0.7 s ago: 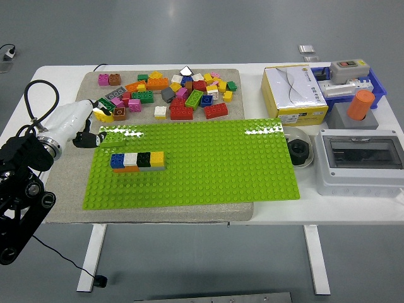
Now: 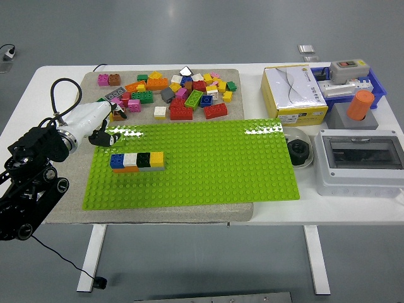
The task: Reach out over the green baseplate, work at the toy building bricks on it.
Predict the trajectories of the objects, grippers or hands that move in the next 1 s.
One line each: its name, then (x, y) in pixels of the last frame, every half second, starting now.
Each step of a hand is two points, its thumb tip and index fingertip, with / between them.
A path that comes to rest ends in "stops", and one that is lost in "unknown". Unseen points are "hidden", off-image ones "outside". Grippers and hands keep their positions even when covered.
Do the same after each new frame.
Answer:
white and black robot hand: (119, 134)/(126, 117) (103, 138)/(110, 118) (101, 144)/(107, 119)

